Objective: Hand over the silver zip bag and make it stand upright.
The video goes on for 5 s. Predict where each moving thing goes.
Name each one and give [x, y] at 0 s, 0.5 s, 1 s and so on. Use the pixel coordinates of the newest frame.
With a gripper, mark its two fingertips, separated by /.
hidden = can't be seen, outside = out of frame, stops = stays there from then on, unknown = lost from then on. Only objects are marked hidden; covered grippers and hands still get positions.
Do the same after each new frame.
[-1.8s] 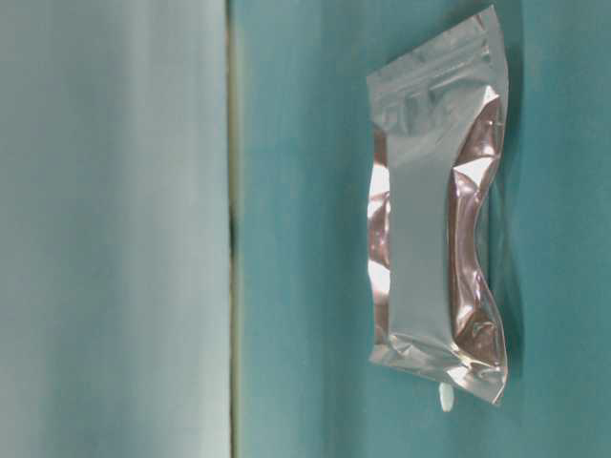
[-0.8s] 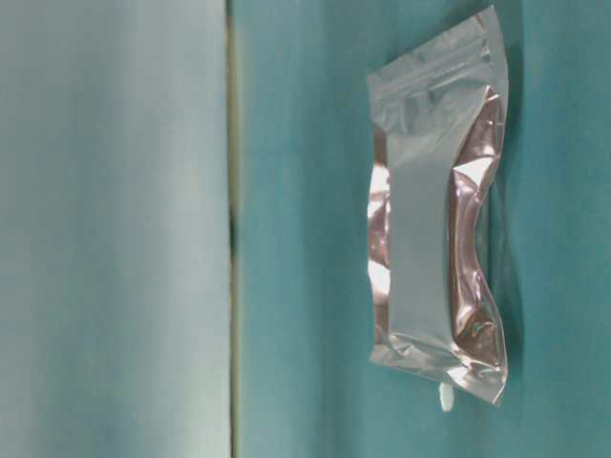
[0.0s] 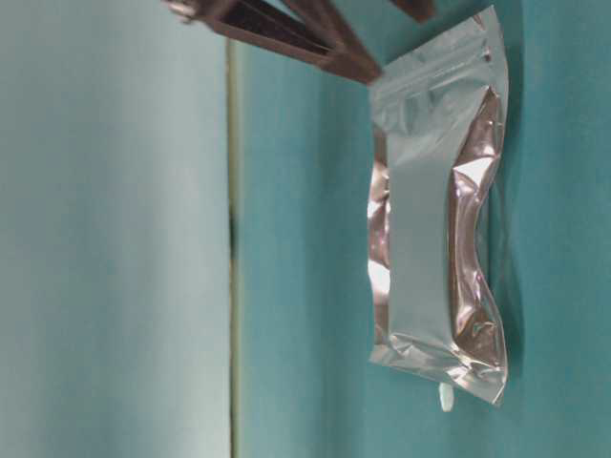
silver zip bag: [434, 212] [434, 212] [419, 213] [404, 214] [379, 213] [319, 205] [260, 197] [234, 197] [248, 206] [263, 215] [267, 218]
left gripper: [378, 76]/[427, 18] [398, 138]/[435, 69] [383, 133]/[409, 88] [369, 128]/[383, 106] [339, 129]/[344, 125] [257, 149]/[259, 147] [175, 168]/[175, 169] [140, 184]/[138, 186] [162, 196]/[159, 197] [184, 207]/[181, 207] [191, 211]/[188, 211]

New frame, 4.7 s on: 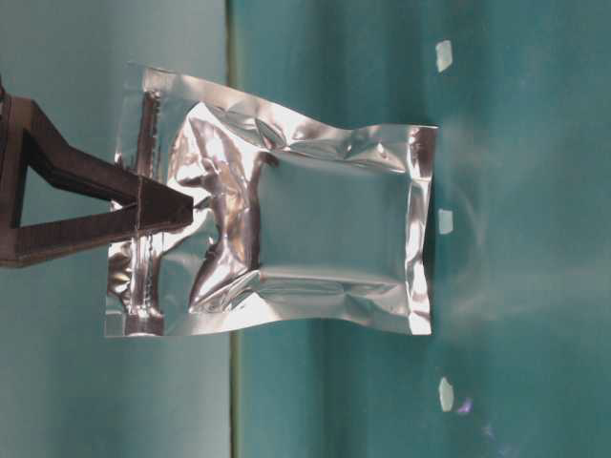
left gripper: [191, 211]/[188, 211] [191, 211]/[188, 211] [194, 214]/[191, 214] [194, 219]/[191, 219] [194, 220]/[192, 220] [195, 220]/[193, 220] [198, 220]/[195, 220] [200, 218]/[197, 218] [203, 217]/[200, 217] stops
right gripper: outside outside [191, 456]/[175, 424] [292, 373]/[266, 357] [335, 319]/[294, 317] [371, 271]/[318, 280] [385, 242]/[336, 251] [388, 222]/[351, 230] [391, 202]/[367, 209] [388, 196]/[370, 203] [388, 197]/[371, 204]

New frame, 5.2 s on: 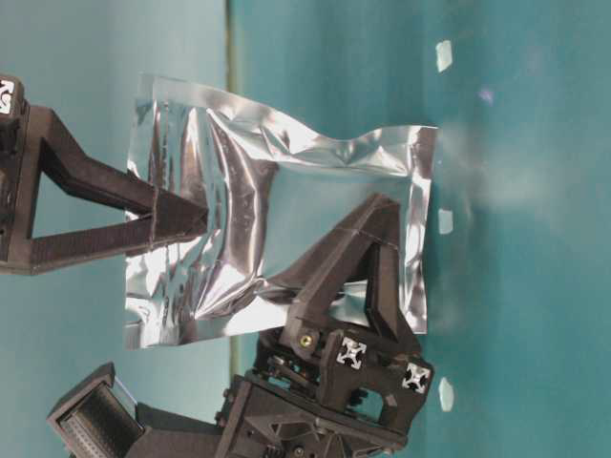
silver zip bag: [276, 222] [268, 216] stops
left gripper: [206, 220]/[202, 220] [188, 214]/[148, 219] [49, 213]/[21, 216] outside outside [18, 4]/[7, 8] [22, 4]/[10, 9] [29, 2]/[16, 8] stops

